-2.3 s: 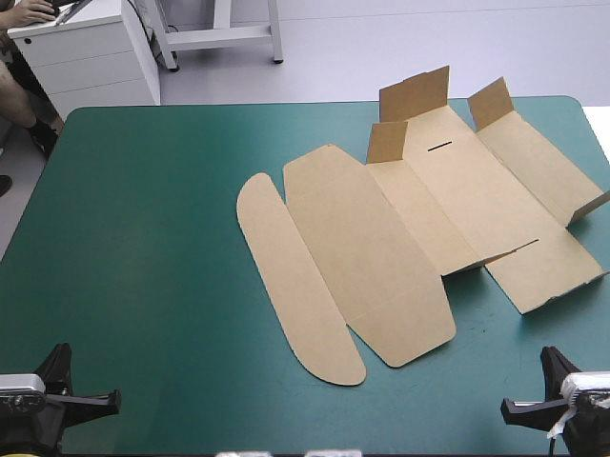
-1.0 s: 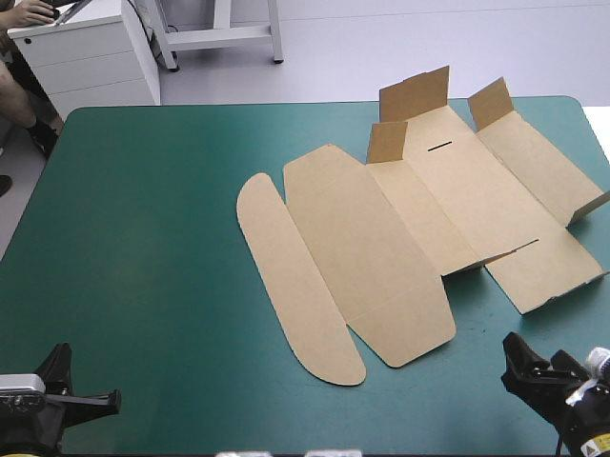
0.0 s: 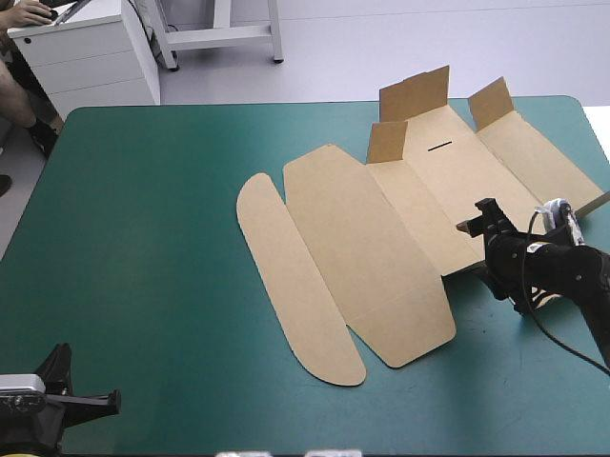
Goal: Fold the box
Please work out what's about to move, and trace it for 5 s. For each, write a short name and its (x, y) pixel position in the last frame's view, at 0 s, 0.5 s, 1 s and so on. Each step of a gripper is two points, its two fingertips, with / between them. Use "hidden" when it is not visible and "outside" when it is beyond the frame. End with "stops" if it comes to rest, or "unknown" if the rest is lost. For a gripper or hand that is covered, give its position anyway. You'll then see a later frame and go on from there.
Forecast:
brown cardboard box: (417, 224) (417, 224) (417, 224) (397, 233) (374, 267) (352, 289) (330, 298) (325, 301) stops
right gripper: (457, 227)/(474, 270) (465, 245)/(475, 272) (472, 264)/(477, 273) (466, 256)/(470, 261) (458, 234)/(462, 238) (411, 214)/(416, 214) (343, 204)/(345, 200) (318, 214)/(318, 209) (312, 213)/(318, 196) (339, 193)/(357, 168) (388, 188)/(423, 167)

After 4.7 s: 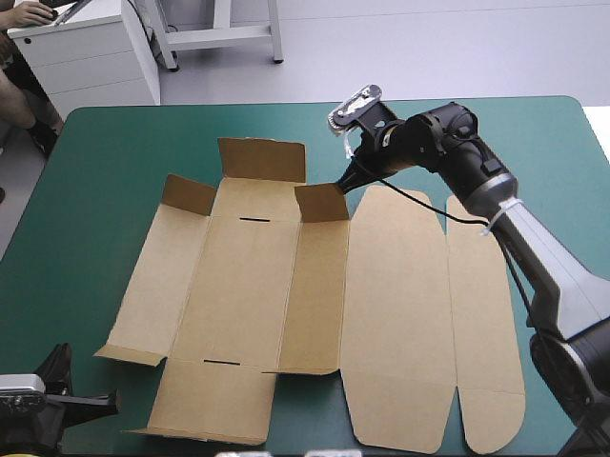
brown cardboard box: (324, 301) (324, 301) (324, 301) (324, 301) (324, 301) (324, 301) (324, 301) (325, 301) (324, 299) (318, 294) (313, 288)
left gripper: (59, 345)/(68, 345) (42, 346)/(83, 342) (18, 341)/(90, 334) (16, 259)/(78, 257) (43, 221)/(89, 222) (65, 245)/(96, 240) (104, 289)/(125, 284) (129, 307)/(154, 301) (157, 305)/(176, 303) (164, 275)/(177, 275) (170, 244)/(178, 247)
right gripper: (351, 185)/(375, 157) (410, 193)/(452, 175) (462, 253)/(517, 235) (486, 296)/(505, 290) (496, 325)/(503, 323) (495, 331)/(501, 328) (495, 331)/(501, 328) (495, 332)/(501, 329) (495, 333)/(502, 330) (496, 336)/(502, 333) (496, 338)/(503, 335)

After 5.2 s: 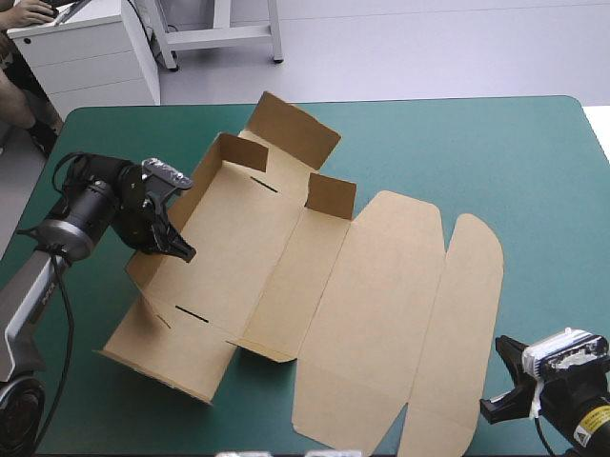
brown cardboard box: (311, 287) (295, 277) (301, 266) (319, 274) (338, 283) (347, 287) (357, 292) (357, 296) (362, 305) (355, 307) (351, 308)
left gripper: (173, 234)/(178, 238) (198, 185)/(202, 190) (233, 161)/(235, 167) (262, 170)/(263, 176) (286, 177)/(287, 183) (292, 180)/(293, 186) (297, 182)/(298, 189) (301, 184)/(302, 191) (304, 193)/(304, 199) (299, 197)/(299, 202) (295, 198)/(295, 203)

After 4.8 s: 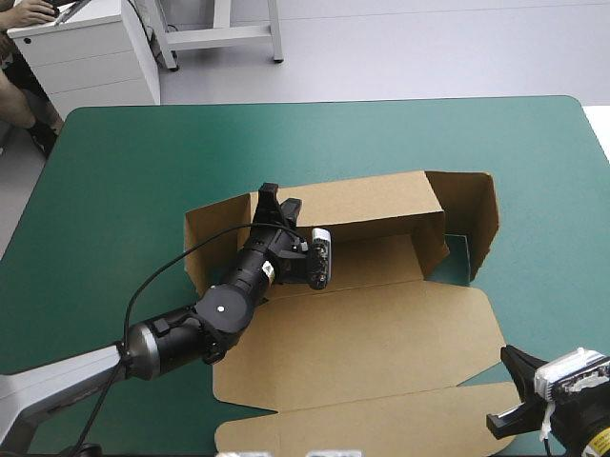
right gripper: (502, 349)/(509, 346) (502, 349)/(509, 346) (491, 349)/(527, 337) (498, 308)/(554, 304) (515, 223)/(577, 222) (474, 180)/(528, 174) (489, 140)/(540, 139) (476, 164)/(523, 163) (465, 192)/(506, 192) (459, 221)/(495, 224) (440, 242)/(469, 252)

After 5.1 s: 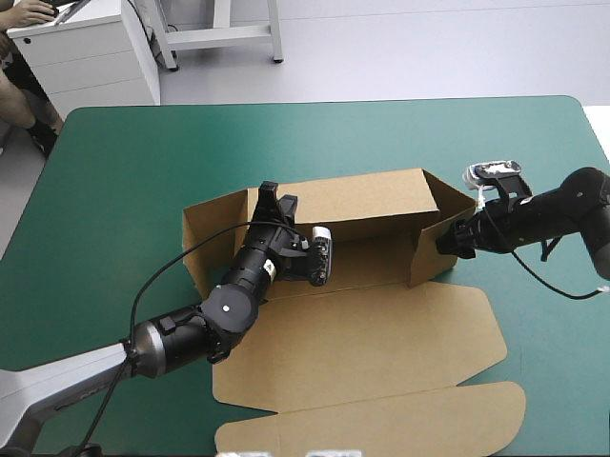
brown cardboard box: (347, 309) (345, 308) (344, 307) (343, 307) (342, 307) (342, 306) (348, 298) (351, 289) (361, 271) (360, 263) (357, 266)
left gripper: (292, 195)/(292, 201) (290, 194)/(290, 200) (290, 194)/(290, 200) (290, 194)/(290, 200) (288, 194)/(288, 200) (281, 176)/(284, 216) (294, 182)/(299, 229) (310, 194)/(316, 243) (309, 206)/(313, 252) (274, 220)/(274, 259) (168, 190)/(169, 212)
right gripper: (437, 244)/(466, 255) (423, 241)/(451, 256) (412, 236)/(443, 240) (400, 230)/(434, 223) (413, 217)/(426, 213) (414, 214)/(423, 211) (416, 198)/(425, 195) (418, 179)/(427, 176) (423, 162)/(432, 159) (420, 155)/(428, 152) (418, 156)/(427, 153)

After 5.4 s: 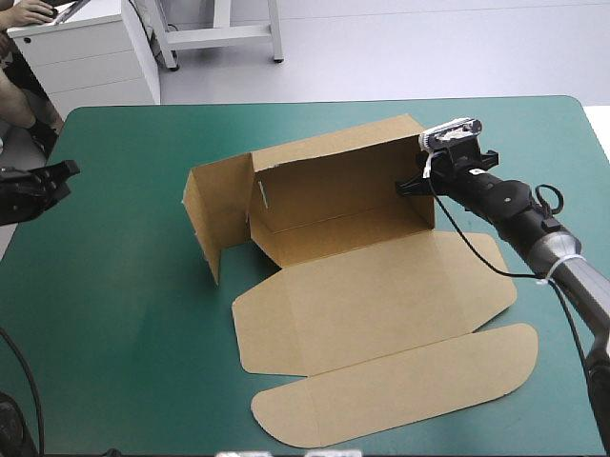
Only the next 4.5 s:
brown cardboard box: (355, 268) (341, 271) (347, 289) (352, 307) (339, 317) (341, 322) stops
left gripper: (73, 164)/(75, 170) (86, 214)/(89, 219) (88, 222)/(92, 227) (90, 224)/(94, 228) (95, 231)/(100, 236) stops
right gripper: (417, 157)/(425, 154) (410, 156)/(419, 153) (425, 177)/(433, 176) (435, 201)/(444, 201) (418, 222)/(427, 221) (409, 226)/(417, 224) (395, 220)/(435, 220) (409, 190)/(458, 191) (402, 220)/(447, 217) (399, 244)/(444, 239)

